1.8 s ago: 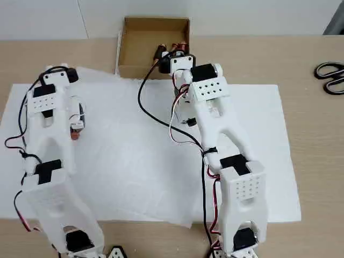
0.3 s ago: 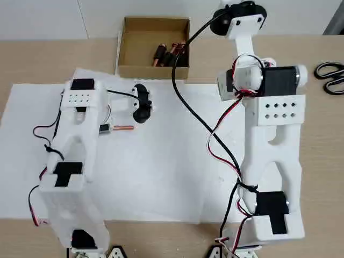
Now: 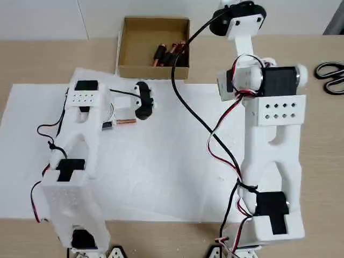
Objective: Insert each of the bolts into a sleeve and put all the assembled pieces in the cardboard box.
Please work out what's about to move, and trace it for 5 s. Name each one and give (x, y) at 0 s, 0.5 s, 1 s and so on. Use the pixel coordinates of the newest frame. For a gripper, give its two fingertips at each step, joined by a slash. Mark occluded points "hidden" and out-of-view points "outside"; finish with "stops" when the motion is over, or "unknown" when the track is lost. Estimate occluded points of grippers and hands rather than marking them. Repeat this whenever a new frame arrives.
copper bolt: (118, 123) (117, 120) (117, 120) (117, 121) (117, 122) (117, 121) (119, 117) (121, 114) (142, 106) (173, 98) (187, 106)
left gripper: (106, 117)/(106, 128) (101, 98)/(103, 111) (81, 96)/(99, 96) (90, 108)/(104, 104) (99, 119)/(108, 112) (106, 123)/(113, 115) (110, 115)/(117, 109) (113, 107)/(121, 103) (136, 96)/(146, 93) (167, 87)/(180, 85) (181, 96)/(193, 94)
right gripper: (227, 91)/(240, 91) (227, 91)/(240, 91) (245, 90)/(258, 91) (245, 91)/(258, 91) (245, 92)/(258, 92) (241, 97)/(254, 97) (233, 110)/(247, 108) (225, 123)/(239, 120) (209, 135)/(223, 131) (191, 143)/(205, 139) (191, 142)/(205, 139)

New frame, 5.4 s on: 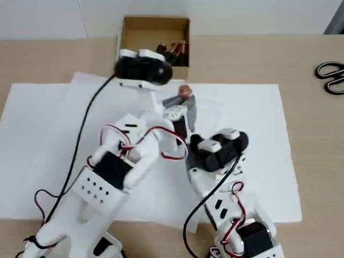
copper bolt: (189, 111) (193, 118) (191, 120) (190, 123) (190, 132) (191, 140) (193, 150) (198, 150) (203, 148) hidden hidden
black sleeve: (196, 143) (197, 147) (195, 149) (195, 150) (194, 150) (194, 150) (194, 150) (198, 149) (202, 147) hidden hidden
left gripper: (181, 97)/(193, 96) (186, 102)/(199, 101) (183, 106)/(196, 105) (182, 110)/(195, 109) (182, 118)/(196, 119) (183, 127)/(197, 129) (174, 131)/(193, 143) (140, 133)/(163, 141) (112, 135)/(137, 140) stops
right gripper: (189, 144)/(203, 140) (188, 149)/(203, 145) (187, 150)/(202, 146) (187, 150)/(201, 147) (187, 150)/(201, 147) (187, 150)/(201, 147) (187, 150)/(201, 146) (190, 146)/(204, 143) (196, 130)/(210, 127) (197, 74)/(210, 70) (171, 39)/(182, 36)

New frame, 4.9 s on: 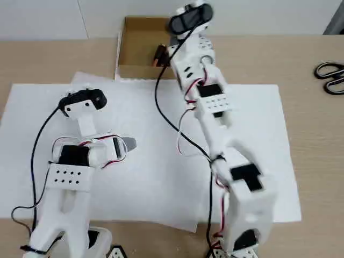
left gripper: (111, 135)/(136, 141) (111, 135)/(136, 141) (111, 134)/(136, 140) (104, 128)/(133, 126) (91, 125)/(126, 118) (90, 128)/(125, 123) (95, 131)/(127, 126) (101, 136)/(131, 131) (103, 145)/(133, 140) (104, 150)/(133, 144) (104, 150)/(133, 145)
right gripper: (173, 39)/(183, 35) (164, 41)/(176, 38) (158, 40)/(172, 36) (166, 25)/(190, 19) (194, 13)/(234, 6) (247, 21)/(307, 3) (255, 70)/(311, 53) (224, 137)/(260, 132) (218, 148)/(248, 143) (218, 157)/(244, 156) (218, 159)/(244, 159)

